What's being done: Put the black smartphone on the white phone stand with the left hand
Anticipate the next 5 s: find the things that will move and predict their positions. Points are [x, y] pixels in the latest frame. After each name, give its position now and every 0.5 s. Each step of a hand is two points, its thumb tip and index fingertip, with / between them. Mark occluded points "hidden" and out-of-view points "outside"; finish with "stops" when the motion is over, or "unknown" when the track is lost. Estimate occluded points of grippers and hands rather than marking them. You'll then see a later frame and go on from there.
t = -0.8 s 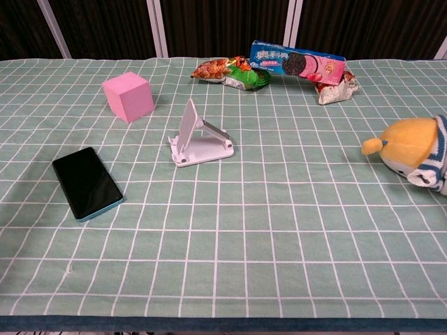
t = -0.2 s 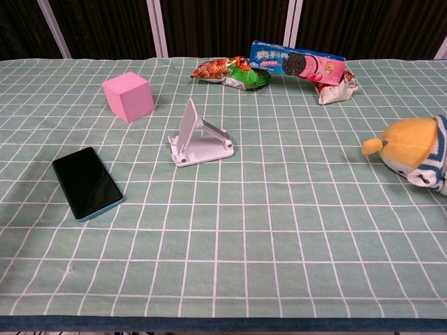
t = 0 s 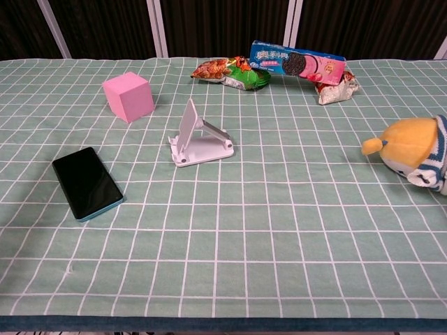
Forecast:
black smartphone: [88, 184] [88, 184] [88, 184] [88, 184] [88, 184] [88, 184] [87, 184] [88, 179] [92, 155] [115, 116] [135, 98]
left robot hand: outside [3, 184]/[62, 116] [40, 186]/[99, 138] [54, 196]/[108, 156] [61, 201]/[112, 165] [65, 204]/[113, 168] [66, 202]/[111, 170] [66, 195]/[111, 164] [71, 172]/[113, 139] [102, 137]/[129, 96] [133, 117]/[144, 86]

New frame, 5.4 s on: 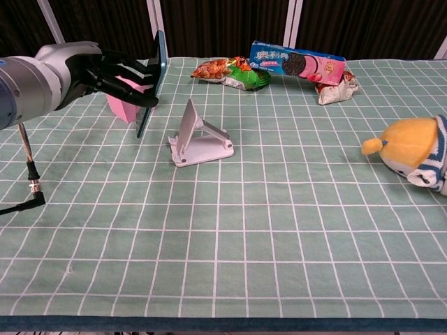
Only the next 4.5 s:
black smartphone: [152, 84] [169, 91] [180, 97] [186, 103] [186, 106] [184, 107] [187, 109] [193, 110] stops
left robot hand: [157, 102]/[156, 79] [177, 103]/[172, 78] [187, 105]/[182, 84] [193, 109]/[188, 91] [193, 111]/[189, 93] [191, 113]/[187, 94] [189, 116]/[184, 97] [180, 120]/[173, 98] [161, 119]/[152, 81] [133, 114]/[129, 61]

